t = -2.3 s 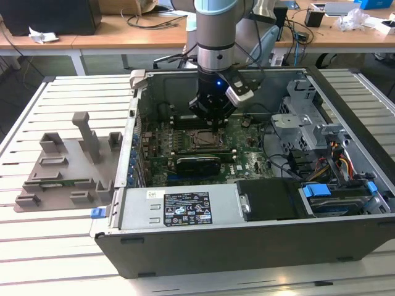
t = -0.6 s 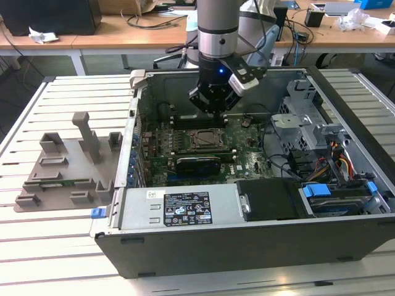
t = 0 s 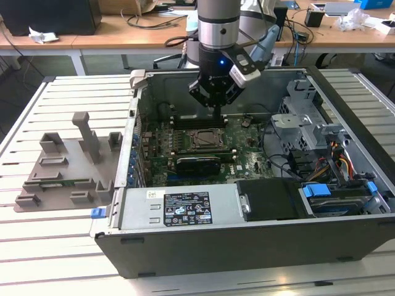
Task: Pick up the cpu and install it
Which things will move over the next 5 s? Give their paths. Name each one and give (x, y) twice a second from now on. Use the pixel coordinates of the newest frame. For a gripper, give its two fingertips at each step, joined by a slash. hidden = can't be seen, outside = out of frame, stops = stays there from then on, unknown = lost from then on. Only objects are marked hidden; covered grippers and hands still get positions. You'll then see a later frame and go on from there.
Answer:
gripper: (217, 121)/(217, 121) (217, 118)/(217, 118) (218, 115)/(217, 115) (218, 115)/(217, 115) (218, 115)/(217, 115) (217, 112)/(217, 112) (217, 112)/(217, 112) (216, 118)/(215, 118) (214, 121)/(214, 121) (214, 125)/(213, 125) (212, 132)/(212, 132)

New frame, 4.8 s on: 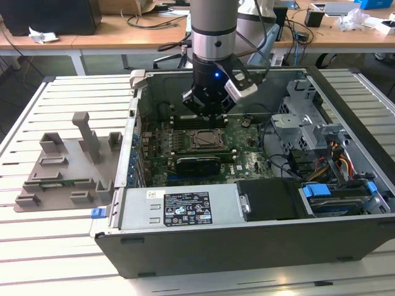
gripper: (212, 129)/(212, 129) (211, 135)/(211, 135) (211, 137)/(210, 137) (209, 141)/(209, 141) (205, 145)/(205, 145) (202, 148)/(202, 148) (197, 152)/(197, 152) (194, 153)/(193, 153) (190, 154)/(190, 154) stops

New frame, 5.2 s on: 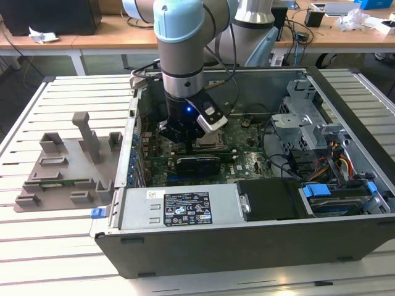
gripper: (190, 152)/(189, 152) (190, 154)/(190, 154) (190, 153)/(189, 153) (189, 153)/(189, 153) (189, 151)/(189, 151) (189, 149)/(189, 149) (189, 148)/(189, 148) (190, 146)/(189, 146) (189, 142)/(189, 142) (189, 140)/(189, 140) (189, 129)/(189, 129)

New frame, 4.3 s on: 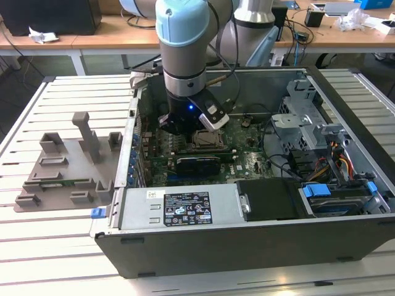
gripper: (189, 142)/(189, 142) (189, 132)/(189, 132) (192, 126)/(191, 126) (199, 126)/(199, 126) (201, 127)/(201, 128) (201, 131)/(201, 131) (203, 133)/(203, 133) (203, 138)/(203, 138) (200, 143)/(200, 143) (195, 149)/(194, 149) (192, 152)/(191, 152)

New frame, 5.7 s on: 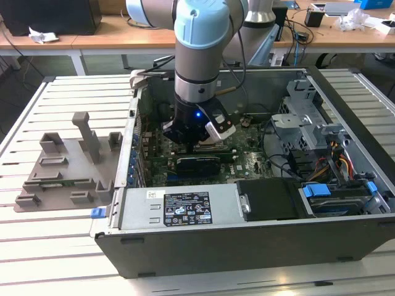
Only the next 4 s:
gripper: (190, 153)/(190, 153) (190, 152)/(189, 152) (189, 152)/(189, 152) (189, 152)/(189, 152) (190, 152)/(190, 152) (190, 149)/(190, 149) (195, 145)/(194, 145) (204, 143)/(204, 143) (210, 143)/(210, 143)

